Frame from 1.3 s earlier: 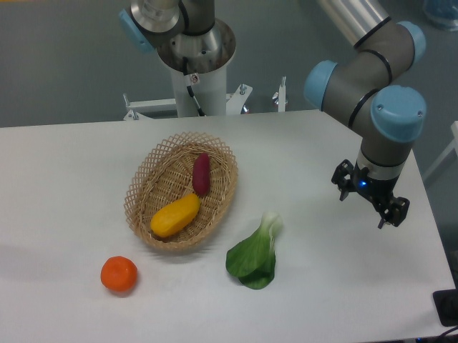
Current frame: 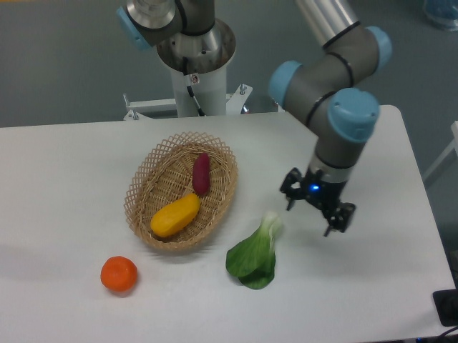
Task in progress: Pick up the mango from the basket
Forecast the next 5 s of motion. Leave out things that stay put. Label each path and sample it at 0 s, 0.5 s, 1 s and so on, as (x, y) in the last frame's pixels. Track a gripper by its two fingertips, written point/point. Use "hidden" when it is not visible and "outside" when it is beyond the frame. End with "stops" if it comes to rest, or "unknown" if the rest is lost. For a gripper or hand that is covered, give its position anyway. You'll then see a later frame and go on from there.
yellow mango: (175, 215) (175, 215) (175, 215) (175, 215) (175, 215) (175, 215) (176, 213) (191, 211) (233, 213) (297, 209) (343, 208)
gripper: (325, 232)/(291, 208) (263, 232)/(230, 209) (210, 237)/(180, 212) (183, 227)/(155, 202) (177, 231)/(150, 206) (174, 233)/(146, 209) (168, 229)/(155, 219) (174, 227)/(163, 218) (226, 231)/(211, 224) (293, 227)/(277, 220) (340, 225)/(323, 216)

